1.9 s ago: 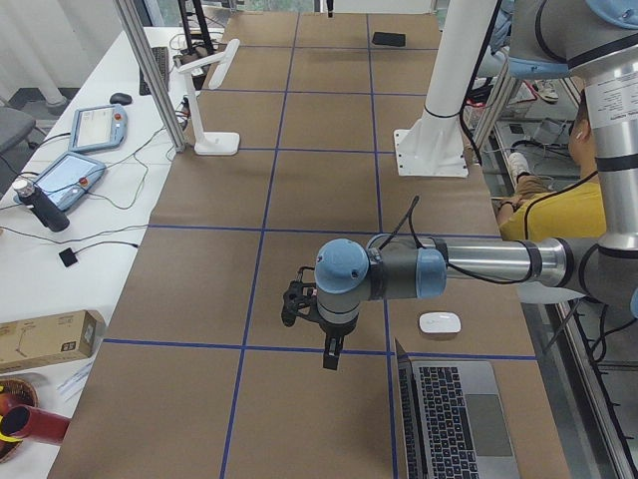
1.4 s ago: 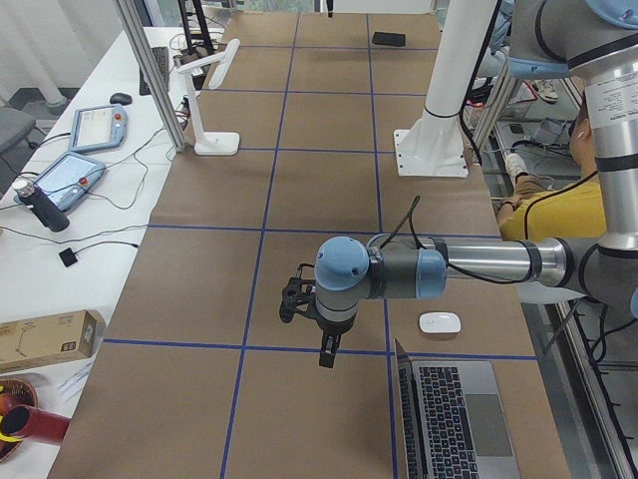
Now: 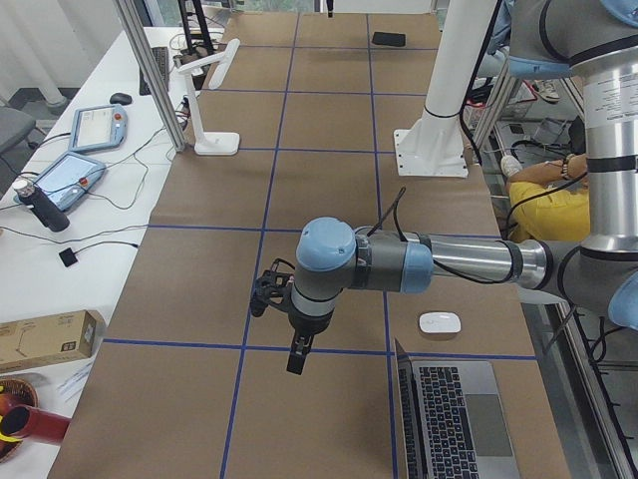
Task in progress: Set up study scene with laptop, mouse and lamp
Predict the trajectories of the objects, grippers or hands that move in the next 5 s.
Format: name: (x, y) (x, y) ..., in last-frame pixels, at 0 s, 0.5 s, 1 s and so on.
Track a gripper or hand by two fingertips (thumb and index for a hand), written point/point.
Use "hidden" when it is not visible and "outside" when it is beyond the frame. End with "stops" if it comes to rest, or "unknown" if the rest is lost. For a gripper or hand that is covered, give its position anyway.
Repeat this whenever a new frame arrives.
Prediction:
grey laptop: (451, 421) (451, 421) (451, 421) (451, 421) (451, 421) (451, 421) (442, 420) (416, 414) (386, 403) (337, 356) (320, 301)
robot's left gripper: (296, 368)/(308, 331) (325, 395)/(323, 352) (380, 411)/(352, 374) (423, 402)/(384, 385) (420, 405)/(383, 397) (420, 408)/(390, 404) (418, 406)/(401, 404) (397, 394)/(395, 394) (355, 355)/(353, 355) (306, 294)/(303, 294) (259, 220)/(257, 220)

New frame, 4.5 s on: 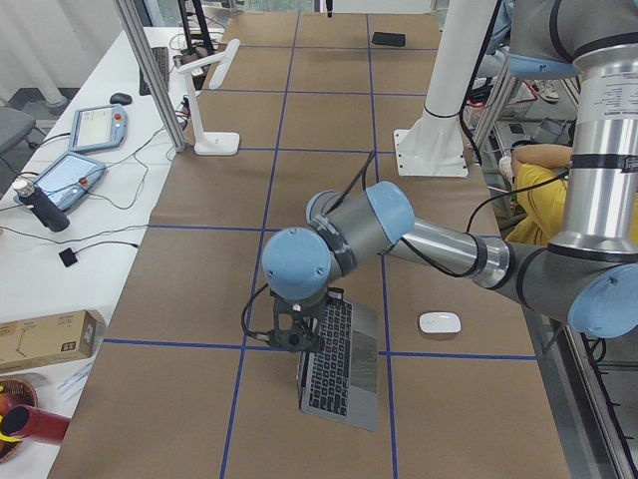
grey laptop: (338, 359) (321, 304) (303, 249) (286, 194) (291, 181) (294, 170) (286, 171) stops
person's hand: outside outside outside (620, 153)/(636, 160) (611, 154)/(622, 162) (604, 156)/(611, 165) (607, 157)/(619, 167) (612, 157)/(624, 168) (617, 157)/(628, 169) (611, 156)/(621, 168) (609, 156)/(617, 169)
robot's left gripper: (309, 298)/(307, 298) (261, 224)/(259, 224) (252, 169)/(250, 169) (265, 138)/(263, 138) (274, 122)/(273, 122) (269, 128)/(267, 128) (260, 131)/(259, 131) (255, 135)/(254, 135) (258, 135)/(251, 135) (264, 129)/(240, 129) (268, 131)/(242, 126)

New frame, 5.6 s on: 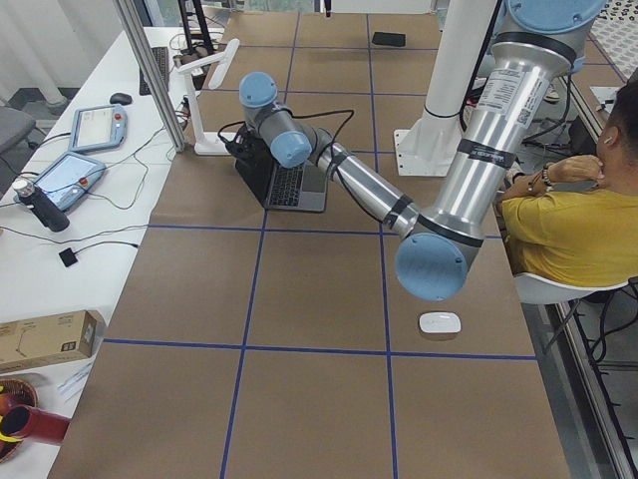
person's hand: (598, 159)/(606, 168) (577, 157)/(584, 160) (556, 155)/(563, 152) (541, 154)/(547, 147) outside outside outside outside outside outside outside
robot's left gripper: (280, 169)/(257, 152) (296, 217)/(284, 191) (308, 256)/(303, 226) (313, 264)/(307, 234) (313, 264)/(307, 234) (313, 264)/(307, 234) (313, 264)/(307, 234) (313, 264)/(307, 234) (313, 264)/(307, 234) (313, 265)/(307, 235) (309, 272)/(307, 241)
robot's right gripper: (329, 19)/(327, 10) (327, 19)/(325, 10) (333, 15)/(332, 6) (354, 11)/(353, 2) (363, 11)/(364, 3) (354, 10)/(365, 4) (351, 8)/(364, 4) (348, 8)/(361, 4) (353, 8)/(365, 2) stops

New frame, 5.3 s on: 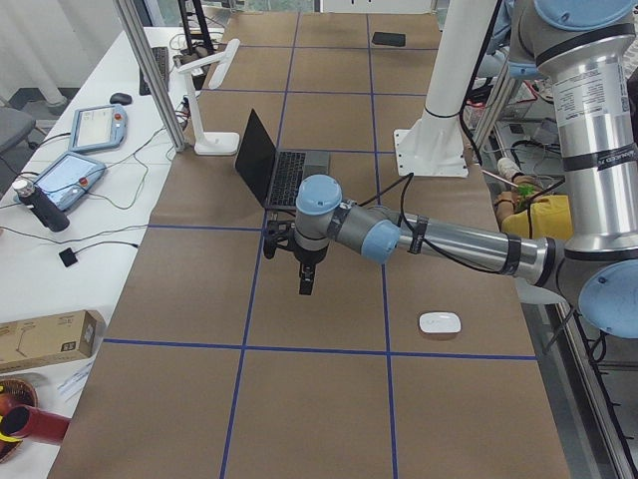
black mouse pad: (389, 39) (389, 39) (389, 39) (389, 39) (389, 39) (389, 39) (389, 39) (388, 39) (387, 39) (386, 40) (376, 43)
robot's left gripper: (304, 292)/(307, 262) (304, 333)/(312, 302) stops
robot's right gripper: (354, 7)/(370, 5) (357, 12)/(373, 9) (362, 23)/(377, 18) (371, 29)/(385, 23) (372, 32)/(386, 26) (374, 35)/(387, 28) (374, 37)/(387, 29) (375, 38)/(384, 32) (377, 37)/(383, 34) (377, 36)/(379, 35) (371, 36)/(371, 36)

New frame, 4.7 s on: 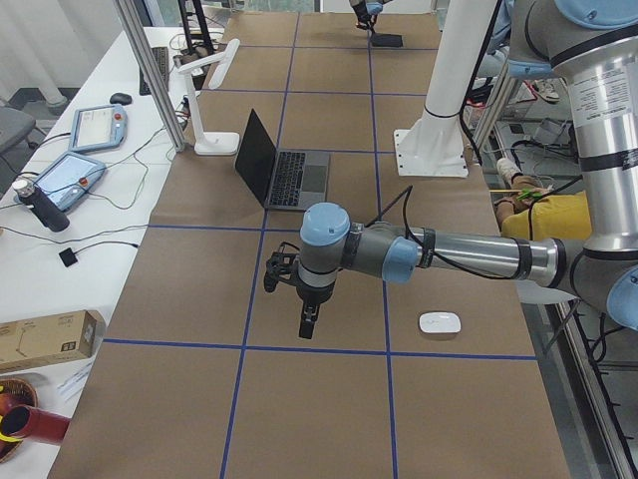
black mouse pad: (386, 40) (367, 46) (347, 51) (333, 63) (322, 78) (313, 93) (323, 107) (324, 117) (315, 123) (306, 130) (302, 133)
robot's right gripper: (375, 36)/(375, 36) (364, 36)/(364, 36) (343, 38)/(343, 38) (325, 45)/(325, 45) (316, 59)/(316, 59) (313, 79)/(313, 79) (325, 88)/(325, 88) (327, 103)/(327, 103) (306, 114)/(306, 114) (290, 122)/(290, 122) (287, 128)/(287, 128)

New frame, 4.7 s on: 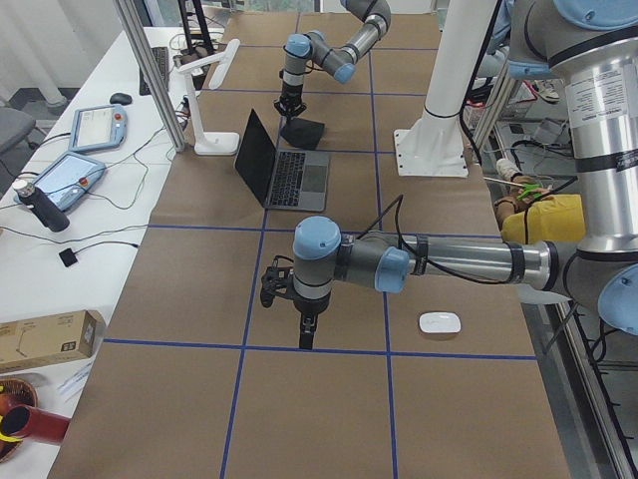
robot's left gripper: (306, 346)/(311, 313) (306, 346)/(311, 313) (306, 346)/(311, 313) (303, 343)/(309, 310) (298, 335)/(305, 302) (305, 312)/(313, 280) (327, 312)/(335, 280) (367, 323)/(370, 293) (402, 329)/(403, 300) (425, 326)/(426, 299) (436, 336)/(436, 309)
robot's right gripper: (288, 125)/(288, 125) (286, 129)/(286, 129) (280, 128)/(292, 128) (278, 119)/(297, 117) (287, 96)/(301, 89) (296, 67)/(303, 57) (309, 35)/(311, 25) (322, 22)/(321, 12) stops

